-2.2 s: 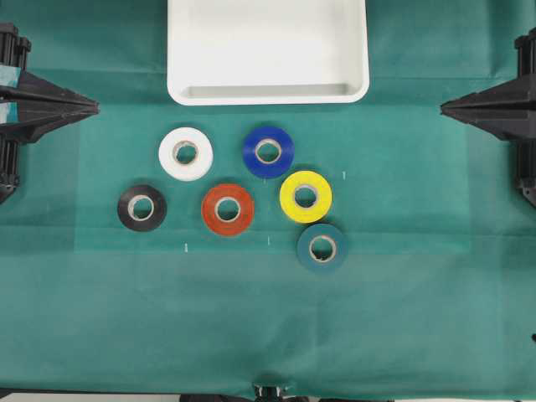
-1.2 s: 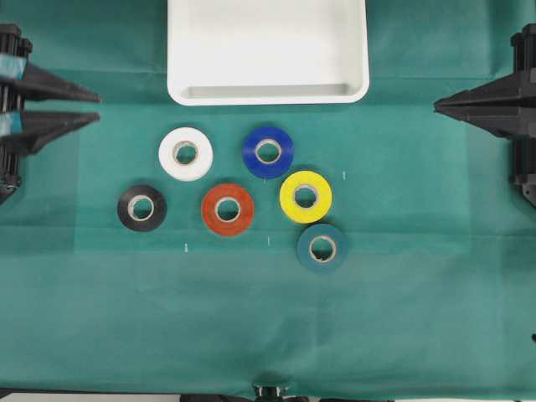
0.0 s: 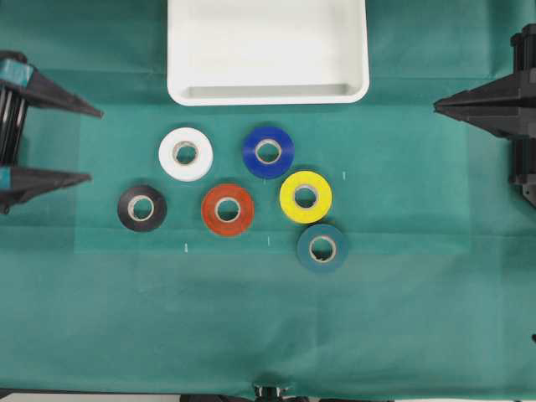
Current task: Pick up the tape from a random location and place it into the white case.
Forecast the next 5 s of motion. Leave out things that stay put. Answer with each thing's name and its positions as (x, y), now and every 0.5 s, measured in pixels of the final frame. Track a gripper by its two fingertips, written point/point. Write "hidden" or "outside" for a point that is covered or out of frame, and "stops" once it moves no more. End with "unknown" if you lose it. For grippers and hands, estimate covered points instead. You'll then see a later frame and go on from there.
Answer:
robot's left gripper: (104, 108)/(89, 182) (102, 136)/(80, 210) (165, 146)/(147, 218) (230, 155)/(214, 228) (239, 156)/(223, 230) (243, 170)/(232, 239) (236, 188)/(225, 256) (233, 187)/(223, 255) (234, 188)/(224, 255) (228, 195)/(220, 255) (224, 201)/(219, 257)

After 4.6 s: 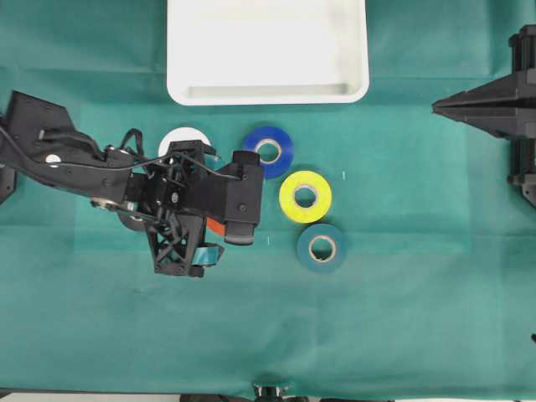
red tape roll: (228, 209) (228, 209) (228, 209) (228, 209) (228, 206) (227, 202) (224, 200) (221, 194) (220, 187) (220, 179) (219, 174)
robot's left gripper: (225, 197)/(219, 255) (224, 202)/(219, 257) (224, 204)/(220, 257) (226, 204)/(223, 256) (226, 206)/(223, 253) (223, 214)/(223, 227) (223, 214)/(223, 228) (222, 209)/(221, 224) (221, 201)/(220, 218) (219, 191)/(216, 210) (217, 190)/(215, 209)

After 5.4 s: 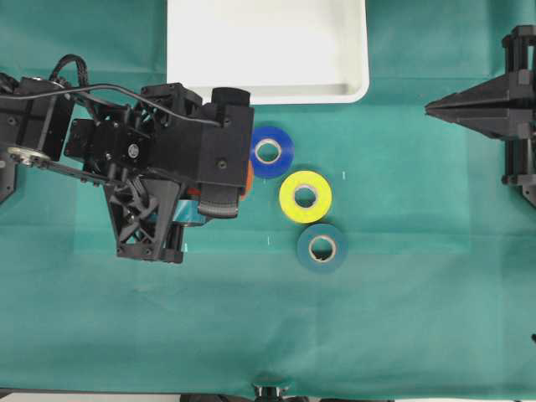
red tape roll: (219, 174) (215, 125) (202, 39) (210, 2) (235, 0) (258, 0) (271, 0) (269, 6) (260, 18) (254, 26) (255, 31)
robot's left gripper: (217, 190)/(215, 209) (218, 153)/(217, 172) (209, 43)/(212, 60) (203, 14)/(207, 31) (243, 11)/(247, 28) (280, 2)/(284, 19) (280, 2)/(284, 19) (278, 6)/(281, 23) (267, 38)/(270, 53) (262, 36)/(266, 50) (264, 44)/(267, 57)

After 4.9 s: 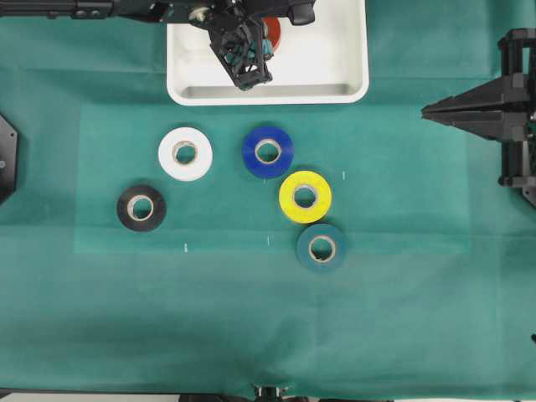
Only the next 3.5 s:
robot's left gripper: (263, 44)/(267, 57) (264, 42)/(268, 55) (259, 25)/(272, 72) (257, 29)/(270, 73) (265, 11)/(277, 62) outside/(267, 48) stops

